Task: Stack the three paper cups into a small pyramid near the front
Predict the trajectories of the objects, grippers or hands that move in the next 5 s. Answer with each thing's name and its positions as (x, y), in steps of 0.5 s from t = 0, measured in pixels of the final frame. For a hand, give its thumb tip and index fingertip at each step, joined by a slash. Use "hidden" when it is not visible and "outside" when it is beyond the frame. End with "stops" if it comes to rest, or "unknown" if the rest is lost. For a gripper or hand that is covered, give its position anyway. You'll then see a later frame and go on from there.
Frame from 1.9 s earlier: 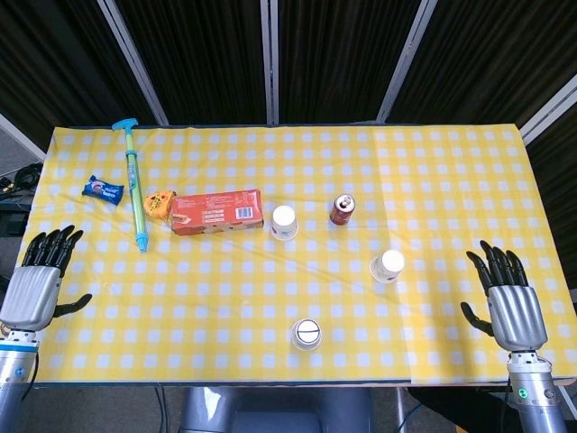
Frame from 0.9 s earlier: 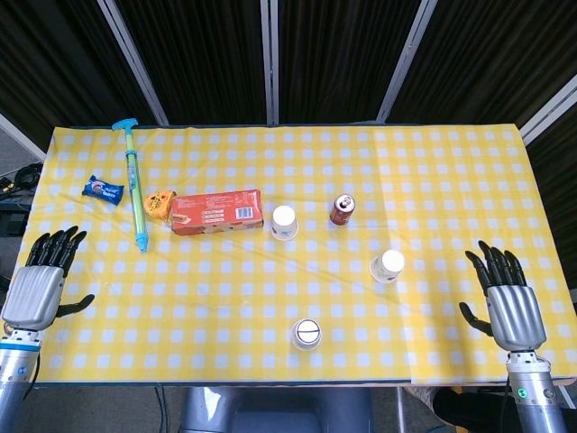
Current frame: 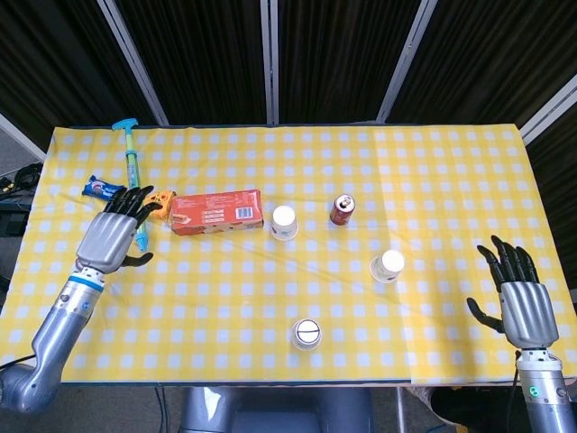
white paper cup: (284, 223) (284, 223) (284, 223) (284, 223) (284, 223) (285, 226) (284, 254) (265, 297) (258, 334) (268, 340) (278, 340)
left robot hand: (151, 254)/(161, 207) (209, 239)/(224, 204) (250, 233)/(264, 202) (268, 231)/(283, 200) (278, 234)/(292, 201) (279, 232)/(290, 209) (272, 262)/(291, 239) (253, 302)/(274, 282) (245, 337)/(268, 321) (256, 343)/(278, 327) (265, 343)/(288, 327)
right robot hand: (469, 300)/(478, 246) (476, 295)/(488, 242) (482, 293)/(497, 240) (484, 292)/(499, 240) (485, 293)/(502, 240) (490, 291)/(509, 238) (490, 292)/(508, 239) stops

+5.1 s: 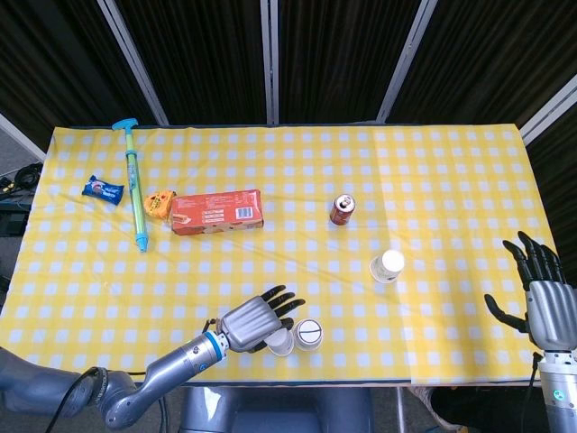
white paper cup: (387, 266) (387, 266) (387, 266) (387, 266) (387, 266) (387, 266) (387, 266) (385, 262) (354, 268) (303, 311) (298, 331)
left robot hand: (267, 343)/(289, 327) (243, 334)/(271, 305) (189, 321)/(210, 276) (135, 316)/(144, 262) (114, 315)/(117, 259) stops
right robot hand: (486, 296)/(504, 242) (483, 297)/(500, 242) (477, 299)/(493, 242) (437, 300)/(438, 247) (392, 294)/(381, 248) (384, 283)/(374, 243) (390, 277)/(384, 244) (389, 272)/(386, 245) (362, 281)/(355, 253) (316, 327)/(302, 297) (309, 346)/(292, 318)

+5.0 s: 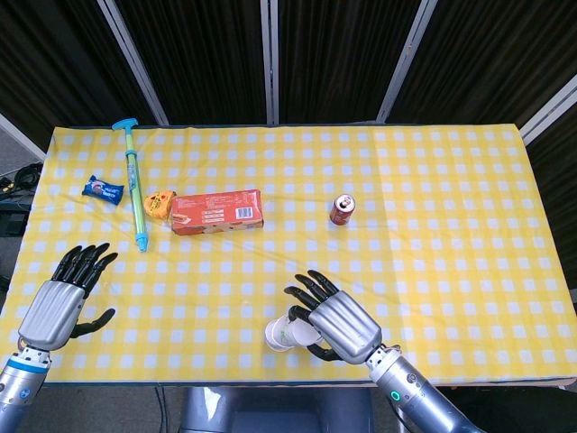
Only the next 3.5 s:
right robot hand: (309, 346)/(292, 318) (310, 347)/(293, 320) (318, 344)/(300, 317) (318, 347)/(301, 321) (316, 348)/(297, 320) (317, 346)/(292, 311) (343, 332)/(318, 285) (377, 311)/(359, 255)

